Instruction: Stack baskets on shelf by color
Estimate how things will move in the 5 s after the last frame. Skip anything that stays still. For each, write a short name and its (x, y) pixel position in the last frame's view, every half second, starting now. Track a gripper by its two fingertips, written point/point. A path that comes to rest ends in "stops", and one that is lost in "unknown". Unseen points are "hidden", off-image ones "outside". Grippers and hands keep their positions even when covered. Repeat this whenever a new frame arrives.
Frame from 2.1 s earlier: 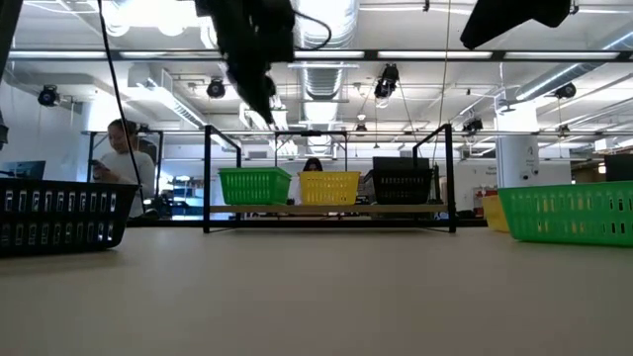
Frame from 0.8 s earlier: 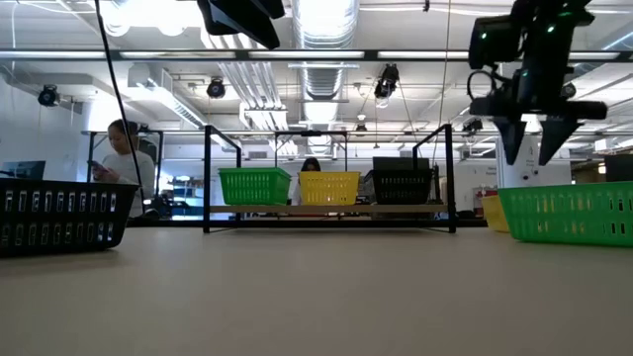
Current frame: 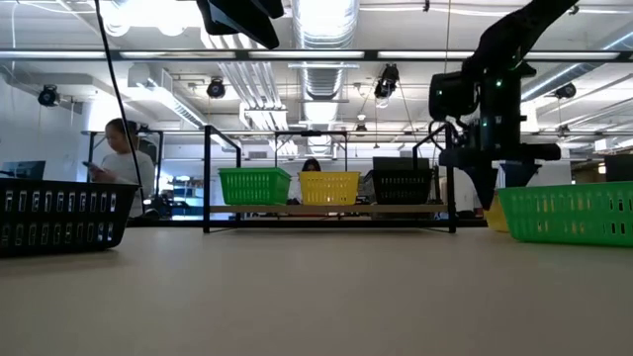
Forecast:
yellow plastic basket: (524, 214) (524, 192) (436, 122) (369, 84) (354, 121) (339, 158) (332, 178) (332, 185) stops
robot's left gripper: (271, 47)/(273, 21) (271, 46)/(273, 21) outside outside outside outside outside outside outside outside (25, 72)/(29, 40)
robot's right gripper: (487, 206)/(508, 203) (515, 183)/(515, 183) (459, 62)/(459, 62) (358, 79)/(358, 79) (342, 142)/(342, 142) (350, 158)/(350, 158) (344, 145)/(345, 146) (331, 172)/(331, 172) (332, 161)/(332, 161) (329, 74)/(329, 74) (435, 45)/(435, 45)

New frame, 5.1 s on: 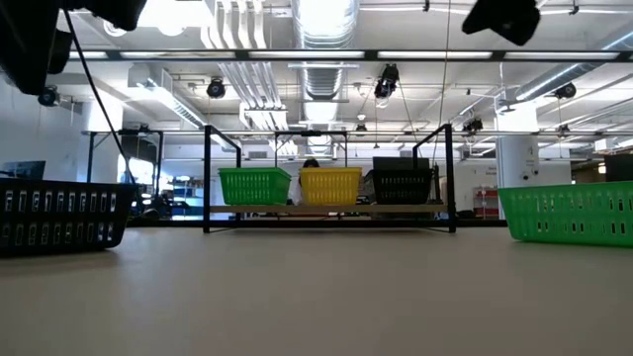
black plastic basket: (51, 217) (51, 217) (63, 214) (228, 118) (369, 56) (393, 88) (395, 138) (396, 160) (397, 169) (397, 171) (397, 177)
robot's left gripper: (28, 88)/(32, 57) (41, 140)/(59, 119) (43, 225)/(57, 226) (224, 70)/(224, 70) (379, 18)/(379, 18) (401, 97)/(401, 97) (393, 144)/(393, 144) (391, 146)/(392, 146) (392, 110)/(397, 108) (395, 148)/(402, 147) (395, 152)/(399, 153)
robot's right gripper: (462, 32)/(462, 32) (486, 37)/(486, 37) (486, 41)/(486, 41) (506, 24)/(506, 24) (551, 2)/(551, 2) outside outside outside outside (514, 3)/(514, 3) (522, 3)/(522, 3)

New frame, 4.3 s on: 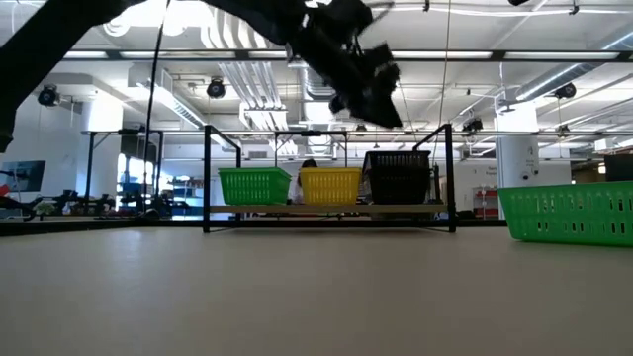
black plastic basket: (397, 169) (397, 174) (397, 180) stops
green plastic basket: (586, 214) (586, 214) (586, 214) (586, 214) (586, 214) (569, 187) (529, 120) (476, 67) (393, 68) (379, 71) (362, 83)
robot's left gripper: (391, 129)/(398, 128) (396, 134)/(403, 134) (398, 150)/(399, 150) (371, 67)/(371, 66) (301, 67)/(302, 66) (303, 69)/(304, 66) (329, 25)/(329, 23) outside (303, 61)/(272, 79) (306, 97)/(290, 108) (276, 109)/(276, 110)
robot's right gripper: (513, 3)/(513, 3) (522, 3)/(522, 3) (523, 2)/(523, 2) (573, 54)/(573, 54) outside outside outside (586, 51)/(586, 51) (494, 53)/(494, 53) (479, 51)/(478, 51) (464, 59)/(456, 58)

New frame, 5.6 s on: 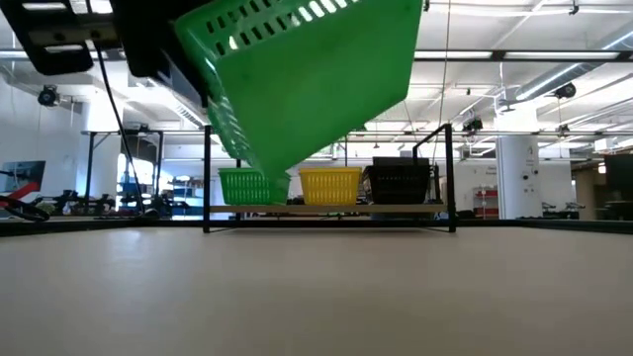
green plastic basket: (299, 65) (285, 91) (272, 117) (258, 144) (253, 165) (254, 177) (253, 181) (253, 181) (254, 181) (260, 181) (267, 180)
robot's left gripper: (210, 106)/(210, 106) (220, 18)/(220, 18) (283, 49)/(283, 49) (248, 141)/(248, 141) (246, 150)/(246, 150) (253, 154)/(245, 153) (278, 156)/(274, 157) (259, 143)/(255, 143) (258, 167)/(249, 169) (274, 168)/(273, 168) (285, 164)/(284, 164)
robot's right gripper: (393, 2)/outside (457, 83)/(434, 87) (470, 76)/(470, 83) (456, 62)/(457, 67) stops

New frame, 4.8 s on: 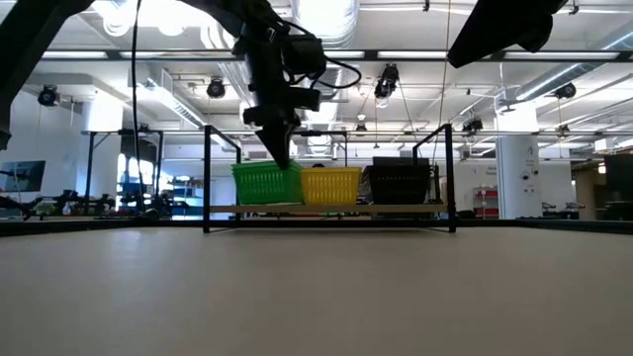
yellow plastic basket: hidden hidden hidden hidden hidden hidden (8, 170) (304, 116) (414, 45) (336, 121) (323, 153)
robot's left gripper: (284, 166)/(283, 166) (272, 135)/(273, 134) (181, 15)/outside outside outside outside outside (317, 68)/(318, 67) (409, 17)/(409, 17) (335, 112)/(335, 112) (319, 147)/(319, 147)
robot's right gripper: (453, 61)/(454, 65) (453, 61)/(454, 65) (432, 79)/(433, 81) (403, 78)/(404, 79) (403, 78)/(404, 80) (403, 78)/(404, 80) (441, 76)/(440, 78) (546, 61)/(543, 67) outside (571, 39)/(571, 47) (489, 72)/(493, 77)

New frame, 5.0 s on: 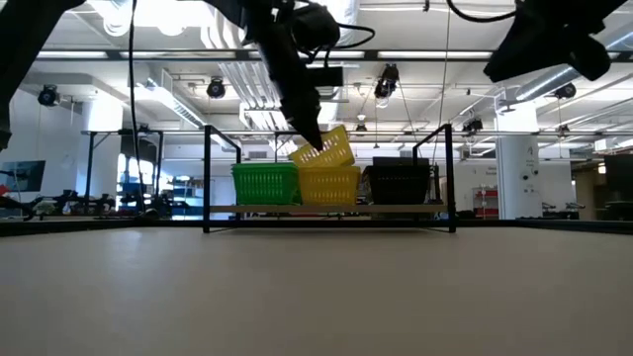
yellow plastic basket: (323, 153) (326, 161) (326, 161) (326, 161) (320, 163) (316, 167) (318, 179) (318, 179) (320, 179) (325, 179) (326, 179)
robot's left gripper: (319, 147)/(319, 147) (323, 155)/(323, 155) (319, 144)/(319, 146) (327, 152)/(327, 152) (315, 150)/(315, 150) (313, 153)/(311, 155) (302, 134)/(297, 134) (314, 156)/(314, 156) (336, 174)/(336, 174) (339, 137)/(338, 137) (278, 149)/(278, 149)
robot's right gripper: (489, 72)/(493, 77) (457, 68)/(461, 72) (448, 66)/(453, 70) stops

